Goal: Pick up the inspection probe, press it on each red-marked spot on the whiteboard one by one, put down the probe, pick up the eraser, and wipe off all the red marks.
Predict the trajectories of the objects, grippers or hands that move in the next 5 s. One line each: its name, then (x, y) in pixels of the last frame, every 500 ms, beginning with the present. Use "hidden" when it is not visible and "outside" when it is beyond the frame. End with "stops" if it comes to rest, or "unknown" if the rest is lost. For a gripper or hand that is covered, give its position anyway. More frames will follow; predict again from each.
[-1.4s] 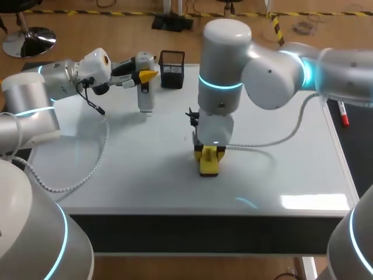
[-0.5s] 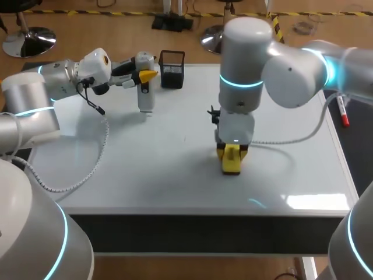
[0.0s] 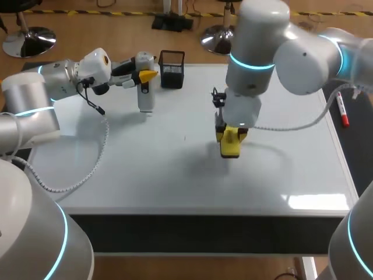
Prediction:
yellow whiteboard eraser: (230, 140) (231, 120) (232, 100) (233, 80) (223, 75) (218, 76) (218, 76) (218, 78) stops
robot's right gripper: (230, 140) (236, 119) (244, 92) (233, 79) (224, 74) (218, 76) (218, 75) (219, 77) (221, 74) (232, 63) (249, 50)

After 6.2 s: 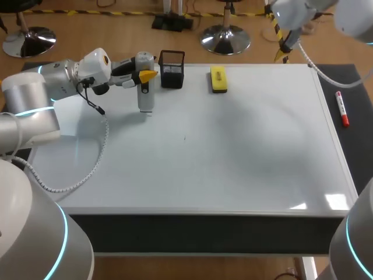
white inspection probe: (146, 82) (146, 82) (149, 74) (154, 49) (160, 25) (170, 25) (174, 31) (173, 38) (174, 45) (174, 51) (174, 54)
robot's left gripper: (151, 64) (151, 64) (153, 61) (160, 22) (168, 6) (180, 6) (181, 14) (180, 20) (180, 28) (182, 33) (182, 36)

